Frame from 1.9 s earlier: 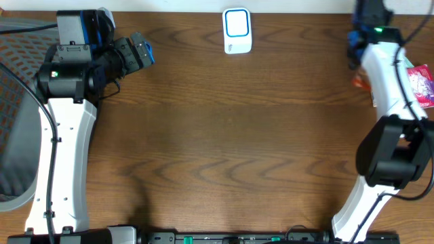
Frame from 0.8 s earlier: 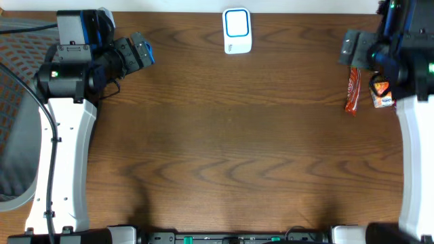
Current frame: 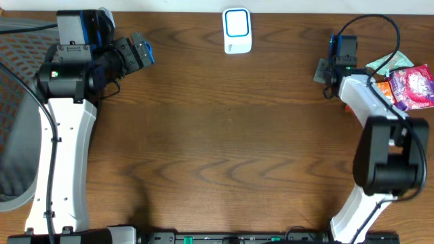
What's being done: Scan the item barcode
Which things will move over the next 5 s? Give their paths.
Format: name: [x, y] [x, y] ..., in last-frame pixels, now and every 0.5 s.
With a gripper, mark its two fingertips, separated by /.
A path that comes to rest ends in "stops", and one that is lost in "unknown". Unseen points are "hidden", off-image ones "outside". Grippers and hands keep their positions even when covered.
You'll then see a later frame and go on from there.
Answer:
red-orange snack bar: [353, 89] [357, 91] [371, 96] stops
robot's right gripper: [331, 70]/[334, 71] [355, 84]/[355, 84] [362, 84]/[365, 85] [348, 91]/[353, 94] [293, 115]/[328, 116] [286, 137]/[319, 143] [286, 138]/[319, 142] [289, 139]/[321, 138] [295, 145]/[328, 142] [299, 142]/[335, 136] [307, 139]/[344, 137]

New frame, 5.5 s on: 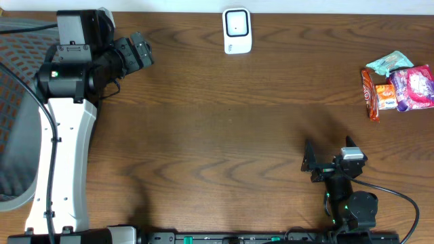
robot's left gripper: [115, 57]/[150, 48] [115, 57]/[150, 48] [115, 57]/[150, 48] [115, 57]/[150, 48] [113, 59]/[148, 50] [111, 90]/[146, 84] [115, 117]/[150, 119] [116, 134]/[151, 136] [112, 135]/[149, 137] [112, 137]/[148, 139] [109, 138]/[146, 139]

